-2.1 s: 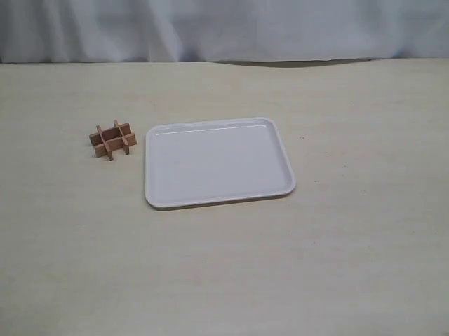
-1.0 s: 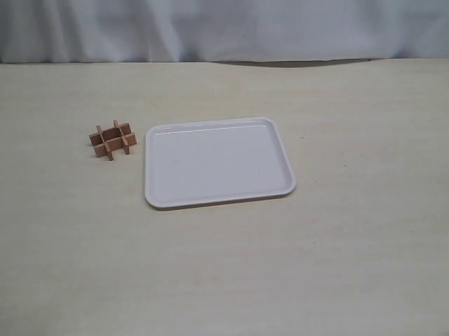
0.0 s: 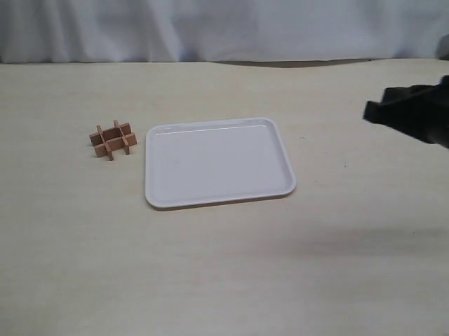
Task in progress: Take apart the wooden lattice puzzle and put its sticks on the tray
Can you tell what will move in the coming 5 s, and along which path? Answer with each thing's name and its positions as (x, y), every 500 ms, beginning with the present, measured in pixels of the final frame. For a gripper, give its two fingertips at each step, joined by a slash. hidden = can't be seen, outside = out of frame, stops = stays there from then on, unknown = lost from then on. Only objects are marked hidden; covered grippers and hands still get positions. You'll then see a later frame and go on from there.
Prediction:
robot's right gripper: (383, 95)/(387, 95) (198, 144)/(201, 143) (95, 182)/(98, 180) (75, 165)/(102, 150) (97, 155)/(123, 146) (107, 153)/(111, 152) (101, 149)/(105, 148) (81, 127)/(85, 125) (155, 139)/(158, 137) (253, 151)/(255, 148) (255, 162)/(265, 152)

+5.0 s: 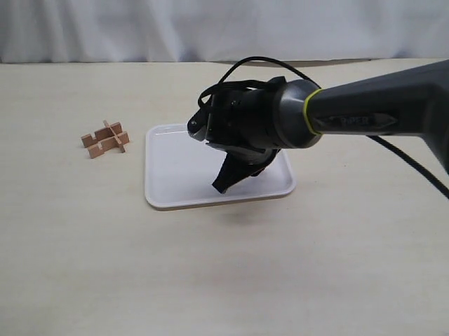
notched wooden stick: (114, 136) (114, 136) (114, 136) (114, 136) (114, 136) (114, 136) (115, 136) (113, 136) (111, 130) (175, 122) (225, 142)
robot's right gripper: (255, 162)/(265, 152) (222, 169)/(249, 148) (124, 134)/(157, 124) (104, 152)/(134, 136) (104, 160)/(130, 145) (111, 148)/(113, 147) (98, 147)/(120, 136) (114, 140)/(117, 138) (117, 136)/(119, 135) (138, 109)/(141, 108) (229, 137)/(243, 135)

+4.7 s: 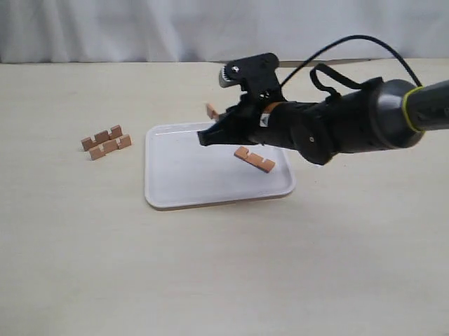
notched wooden stick: (218, 120) (230, 158) stops
notched wooden stick: (110, 147) (110, 147) (110, 147) (110, 147) hidden hidden hidden hidden hidden hidden (202, 145)
robot's right gripper: (222, 123)/(225, 122) (209, 133)/(243, 127) (79, 125)/(123, 104) (59, 157)/(112, 123) (77, 152)/(128, 128) (78, 157)/(129, 133) (78, 157)/(129, 133) (87, 157)/(125, 139) (92, 155)/(130, 136) (106, 122)/(148, 101) (192, 161)/(228, 144)

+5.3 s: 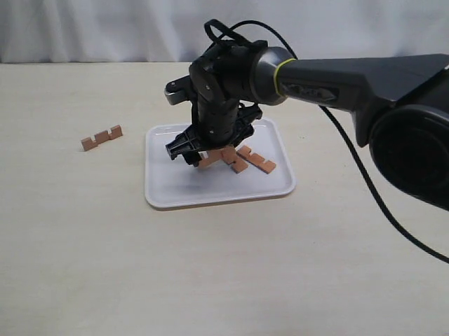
robot's right gripper: (195, 162)/(232, 145) (171, 134)/(222, 115) (51, 127)/(109, 98) (57, 140)/(110, 116) (65, 152)/(115, 127) (89, 141)/(92, 140) (60, 142)/(110, 116) (70, 150)/(118, 125) (69, 153)/(117, 127) (75, 150)/(110, 131) (51, 94)/(95, 74)

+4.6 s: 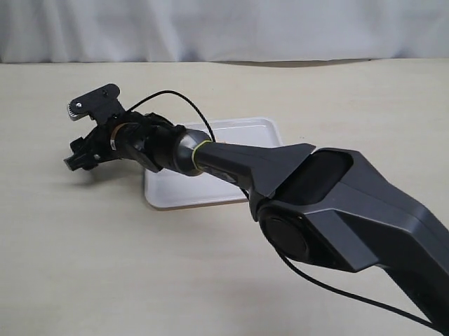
robot's right gripper: (78, 149)/(114, 130) (59, 87)/(104, 65) (155, 129)/(195, 111) (170, 148)/(215, 135) (234, 145)/(246, 139) (355, 177)/(358, 176) outside outside outside stops

